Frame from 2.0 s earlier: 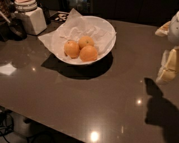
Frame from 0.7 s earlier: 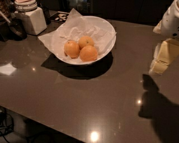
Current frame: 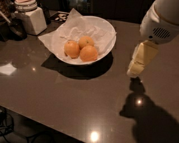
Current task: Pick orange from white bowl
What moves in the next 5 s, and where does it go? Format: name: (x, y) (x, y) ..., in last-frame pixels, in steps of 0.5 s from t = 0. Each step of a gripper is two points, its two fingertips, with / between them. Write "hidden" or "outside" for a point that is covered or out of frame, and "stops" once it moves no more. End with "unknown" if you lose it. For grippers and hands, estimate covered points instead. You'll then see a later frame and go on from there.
robot gripper with yellow fingers: (131, 75)/(144, 36) (115, 76)/(130, 36) (109, 76)/(124, 36) (94, 67)/(111, 31) (81, 60)/(100, 27) (74, 55)/(98, 28) (74, 50)/(99, 31) (76, 49)/(100, 34) (78, 51)/(99, 39) (79, 56)/(96, 45) (79, 58)/(95, 48)

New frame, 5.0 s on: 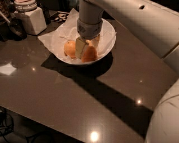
deep orange fruit: (89, 54) (89, 54) (89, 54) (89, 54) (89, 54) (89, 54) (89, 54) (88, 54) (88, 52) (87, 49) (87, 47)
orange with green stem: (86, 43) (86, 43) (86, 43) (86, 43) (86, 43) (86, 43) (86, 43) (86, 43) (87, 45) (88, 47) (88, 49)
robot gripper with yellow fingers: (79, 58)/(95, 48) (78, 56)/(92, 46) (78, 55)/(92, 45) (79, 56)/(93, 46) (80, 58)/(94, 49) (80, 59)/(94, 50) (81, 61)/(94, 52) (81, 61)/(93, 52) (80, 59)/(93, 50) (79, 56)/(92, 47) (79, 53)/(92, 44)

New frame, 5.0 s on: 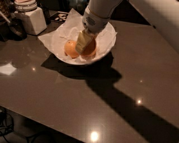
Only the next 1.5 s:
deep orange fruit: (87, 47) (91, 46) (95, 45) (98, 44)
robot gripper with yellow fingers: (79, 53)/(92, 44) (82, 52)/(94, 42) (85, 52)/(97, 40) (88, 51)/(99, 39)

